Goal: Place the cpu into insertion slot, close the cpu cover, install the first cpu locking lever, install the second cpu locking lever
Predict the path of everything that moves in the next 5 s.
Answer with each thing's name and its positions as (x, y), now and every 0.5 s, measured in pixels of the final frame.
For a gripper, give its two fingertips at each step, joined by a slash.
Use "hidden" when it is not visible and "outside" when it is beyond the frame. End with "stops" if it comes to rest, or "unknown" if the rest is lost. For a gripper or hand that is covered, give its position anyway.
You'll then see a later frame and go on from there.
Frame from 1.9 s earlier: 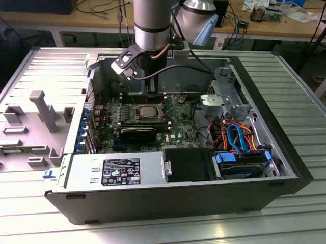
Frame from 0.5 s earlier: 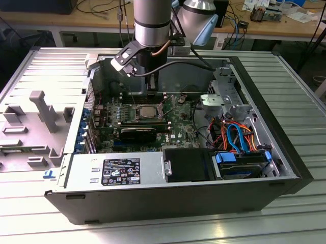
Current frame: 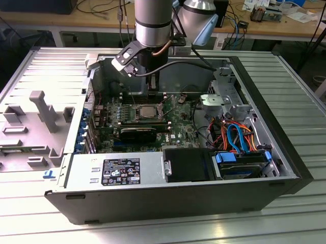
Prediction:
metal CPU cover: (168, 106) (168, 106) (168, 106) (168, 106) (168, 106) (168, 106) (167, 105) (164, 105) (162, 104) (159, 104) (154, 108)
gripper: (151, 98)/(151, 98) (158, 98)/(158, 98) (166, 98)/(166, 98) (175, 98)/(175, 98) (181, 99)/(181, 99) (183, 100)/(183, 100) (181, 101)/(181, 101) (178, 101)/(178, 101) (175, 101)/(175, 101) (165, 102)/(165, 102) (161, 102)/(161, 102)

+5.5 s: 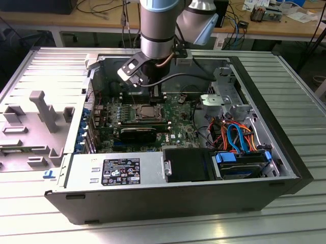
gripper: (153, 104)/(153, 104) (150, 106)/(150, 106) (145, 108)/(145, 108) (143, 109)/(143, 109) (143, 111)/(143, 111) (143, 111)/(143, 111) (143, 110)/(143, 109) (150, 108)/(150, 108) (152, 105)/(152, 105) (152, 100)/(152, 100) (152, 99)/(152, 99)

